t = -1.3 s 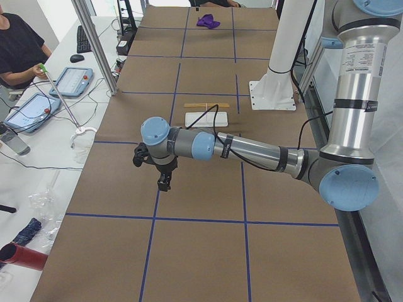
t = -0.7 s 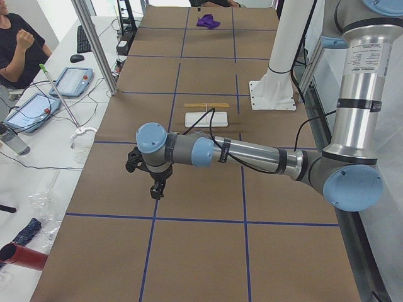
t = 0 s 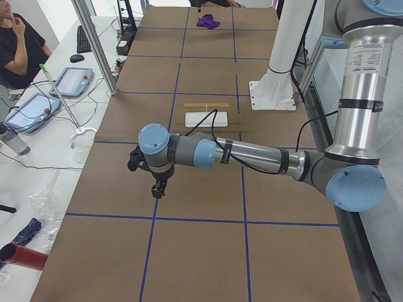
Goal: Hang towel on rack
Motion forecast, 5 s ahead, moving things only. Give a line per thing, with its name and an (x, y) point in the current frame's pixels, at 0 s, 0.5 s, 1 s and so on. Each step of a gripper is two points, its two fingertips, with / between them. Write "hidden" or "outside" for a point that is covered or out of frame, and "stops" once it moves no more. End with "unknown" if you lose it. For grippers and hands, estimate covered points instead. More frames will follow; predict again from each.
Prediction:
purple towel: (208, 22) (208, 22) (208, 22) (208, 22) (207, 22) (206, 25) (201, 42) (198, 56) (199, 60) (200, 64) (200, 68)
robot's left gripper: (162, 193)/(171, 172) (163, 179)/(171, 158) (163, 177)/(170, 156) (162, 178)/(170, 157) (161, 178)/(169, 157) (160, 177)/(169, 156) (149, 159)/(158, 140) (153, 112)/(154, 93) (178, 78)/(172, 61) (190, 64)/(181, 49) (197, 61)/(185, 48)
robot's right gripper: (199, 11)/(198, 7) (201, 17)/(201, 12) (204, 20)/(202, 14) (208, 19)/(207, 14) (207, 19)/(206, 18) (199, 11)/(200, 11) (194, 17)/(194, 17) (195, 31)/(196, 31) (197, 41)/(197, 41) (196, 43)/(197, 43) (193, 44)/(193, 44)

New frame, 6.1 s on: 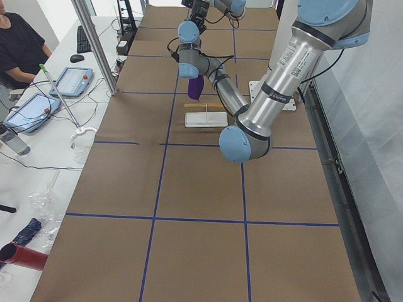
purple towel: (196, 72) (196, 74) (196, 76) (199, 82) (204, 88) (208, 99) (212, 110) stops
robot's left gripper: (197, 56)/(191, 51) (195, 53)/(194, 53) (196, 57)/(196, 57) (205, 72)/(205, 72) (207, 84)/(207, 84) (207, 106)/(207, 105) (206, 116)/(205, 113) (199, 128)/(197, 112) (180, 153)/(184, 136) (154, 194)/(165, 176) (150, 204)/(159, 183)
robot's right gripper: (190, 44)/(190, 44) (190, 44)/(190, 44) (189, 29)/(197, 32) (187, 21)/(197, 24) (186, 22)/(196, 25) (185, 24)/(195, 26) (185, 24)/(195, 26) (184, 24)/(193, 25) (185, 18)/(191, 16) (189, 8)/(191, 3) (198, 1)/outside

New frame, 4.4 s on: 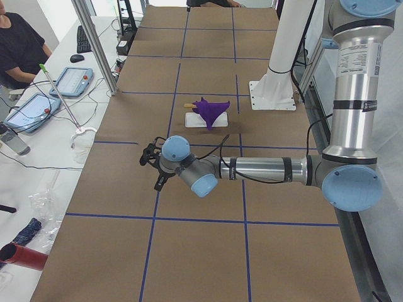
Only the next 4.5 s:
robot's left gripper: (159, 186)/(168, 168) (149, 205)/(159, 185) (158, 202)/(164, 181) (166, 198)/(171, 177) (167, 192)/(171, 171) (167, 192)/(172, 171) (167, 192)/(172, 171) (167, 191)/(172, 170) stops
robot's right gripper: (188, 11)/(191, 6) (196, 2)/outside (201, 0)/outside (201, 1)/outside (203, 5)/outside (203, 10)/(201, 5) stops

